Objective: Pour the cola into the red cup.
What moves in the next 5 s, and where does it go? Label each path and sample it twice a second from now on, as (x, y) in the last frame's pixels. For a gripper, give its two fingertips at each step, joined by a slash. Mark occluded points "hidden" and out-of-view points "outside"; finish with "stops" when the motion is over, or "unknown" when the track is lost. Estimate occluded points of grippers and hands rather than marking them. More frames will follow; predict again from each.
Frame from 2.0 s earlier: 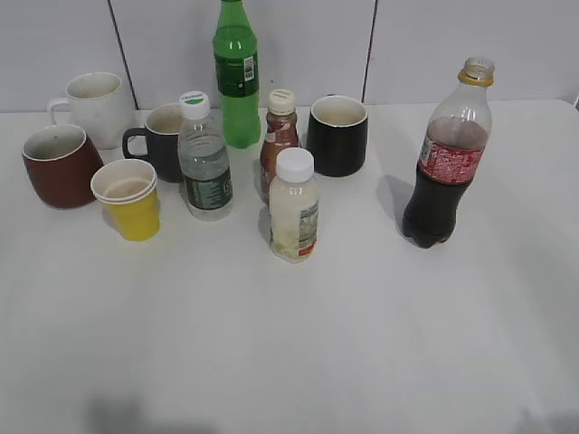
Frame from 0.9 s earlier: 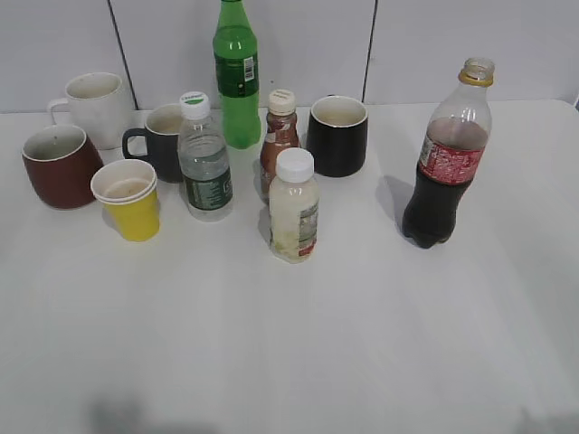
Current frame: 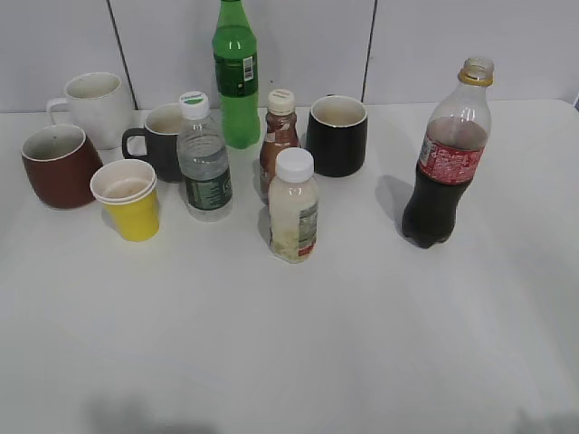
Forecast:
dark red mug: (62, 166) (62, 166) (62, 166) (64, 166) (69, 163) (71, 156) (49, 116) (33, 90) (32, 85) (32, 95) (32, 105)
robot's left gripper: outside outside outside (19, 135)/(36, 145) (55, 136)/(67, 143) (61, 138)/(64, 139) (23, 96)/(26, 98) outside outside outside outside
robot's right gripper: outside outside outside outside outside outside outside outside (481, 194)/(538, 185) (437, 219)/(493, 210) (414, 179)/(465, 169)

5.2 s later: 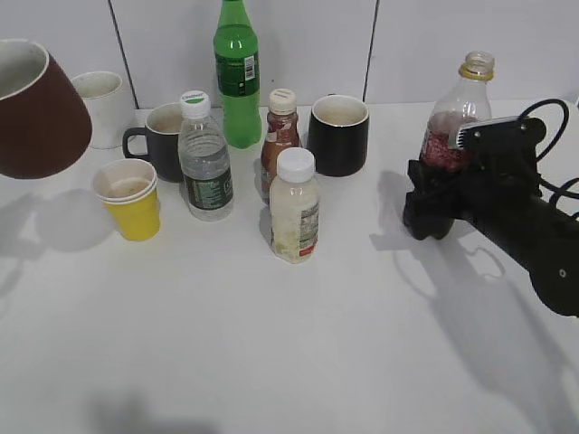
dark red mug: (33, 108) (115, 176) (197, 243) (238, 264) (252, 255) (261, 247) (261, 247) (261, 247) (247, 227) (189, 147) (94, 112)
cola bottle with red label: (448, 150) (422, 147) (396, 144) (382, 141) (376, 138) (373, 127) (370, 125) (368, 122) (371, 116) (388, 96) (452, 87)
robot's left gripper: outside (57, 134)/(62, 137) (173, 208)/(177, 211) (203, 209)/(207, 212) (211, 211)/(215, 215) (220, 203)/(224, 206) (221, 203)/(225, 206) (221, 203)/(225, 206) (223, 196)/(227, 200) (195, 118)/(199, 121) outside
robot's right gripper: (414, 168)/(452, 160) (422, 167)/(460, 147) (393, 167)/(416, 123) (385, 156)/(398, 108) (388, 144)/(394, 96) (387, 126)/(391, 78) (383, 118)/(384, 70) (383, 118)/(383, 70) (377, 128)/(380, 79) (363, 136)/(391, 92) (424, 113)/(465, 98)

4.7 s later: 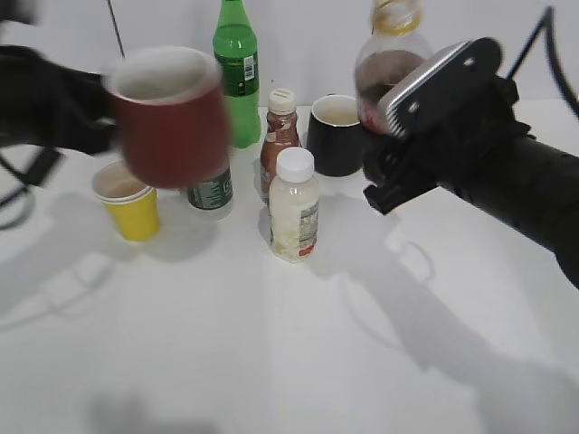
dark red mug: (168, 118) (52, 108) (39, 145) (51, 167) stops
cola bottle with red label: (394, 89) (485, 86) (497, 85) (496, 86) (492, 91) (477, 112) (452, 144) (451, 152) stops
robot's left gripper: (127, 92)/(131, 94) outside outside (8, 162)/(14, 162) outside/(16, 163) outside/(4, 177) outside outside outside outside outside
robot's right gripper: (362, 129)/(400, 96) (457, 106)/(499, 97) (452, 109)/(493, 98) (452, 109)/(492, 98) (451, 111)/(492, 101) (432, 135)/(470, 126) (415, 165)/(450, 153) (416, 173)/(450, 161) (411, 159)/(459, 141) outside outside

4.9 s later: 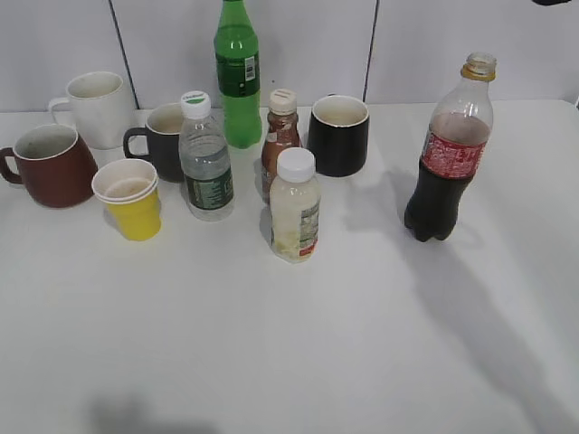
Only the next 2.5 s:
robot's right gripper: outside (577, 69)/outside outside outside stops

